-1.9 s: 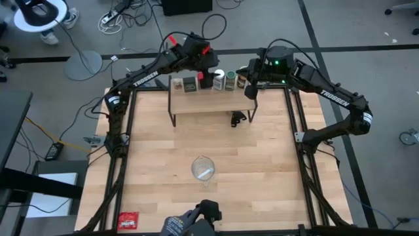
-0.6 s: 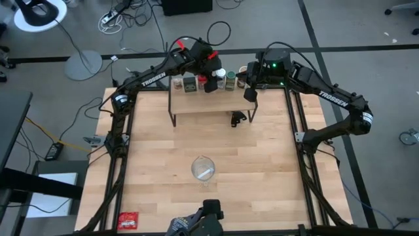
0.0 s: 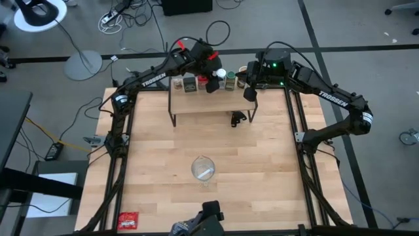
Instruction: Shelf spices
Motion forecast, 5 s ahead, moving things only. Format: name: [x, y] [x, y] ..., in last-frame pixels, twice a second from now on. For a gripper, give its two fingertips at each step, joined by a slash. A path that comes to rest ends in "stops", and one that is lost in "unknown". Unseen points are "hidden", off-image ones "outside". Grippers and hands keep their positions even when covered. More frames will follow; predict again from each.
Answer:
robot's left gripper: [220, 71]/[222, 80] [220, 71]/[222, 80] [218, 70]/[221, 79] [217, 68]/[220, 78] [216, 72]/[219, 81] [217, 71]/[220, 82] [218, 69]/[222, 80] [217, 54]/[221, 67] [201, 42]/[207, 56] [179, 40]/[186, 53] [180, 47]/[187, 59]
robot's right gripper: [236, 75]/[236, 75] [236, 75]/[236, 75] [237, 76]/[237, 76] [234, 76]/[234, 76] [234, 76]/[234, 76] [234, 77]/[234, 77] [234, 76]/[234, 76] [232, 80]/[232, 80] [230, 92]/[230, 92] [238, 70]/[238, 70] [249, 64]/[251, 60]

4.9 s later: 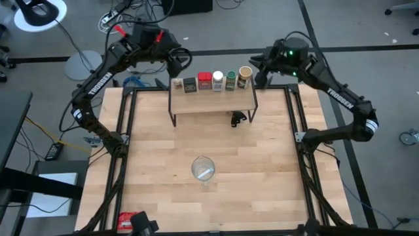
robot's right gripper: [249, 61]/[250, 59] [244, 75]/[249, 63] [242, 77]/[247, 66] [240, 80]/[244, 69] [243, 83]/[247, 72] [243, 83]/[246, 72] [243, 84]/[247, 73] [243, 85]/[246, 73] [243, 82]/[246, 70] [239, 90]/[241, 81] [246, 89]/[246, 89]

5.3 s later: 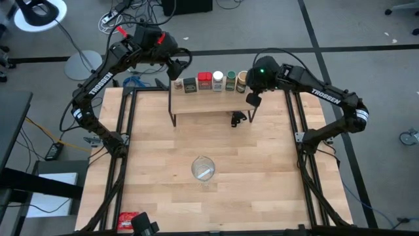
robot's left gripper: [179, 51]/[186, 62] [179, 51]/[186, 62] [179, 51]/[186, 62] [179, 51]/[186, 62] [179, 51]/[186, 62] [178, 49]/[185, 61] [144, 40]/[151, 54] [118, 79]/[124, 91] [154, 104]/[158, 114] [159, 111]/[163, 120] [159, 110]/[163, 120]
robot's right gripper: [247, 85]/[247, 85] [249, 80]/[249, 80] [249, 79]/[249, 79] [244, 84]/[244, 84] [248, 83]/[248, 83] [245, 85]/[245, 85] [251, 83]/[251, 83] [270, 102]/[270, 102] [254, 132]/[254, 132] [254, 129]/[254, 129] [258, 121]/[258, 121]

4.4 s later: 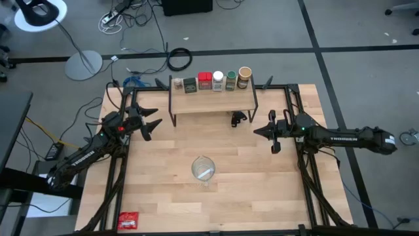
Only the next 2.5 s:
robot's right gripper: [254, 131]/[254, 131] [258, 121]/[258, 121] [261, 116]/[261, 116] [265, 113]/[265, 113] stops

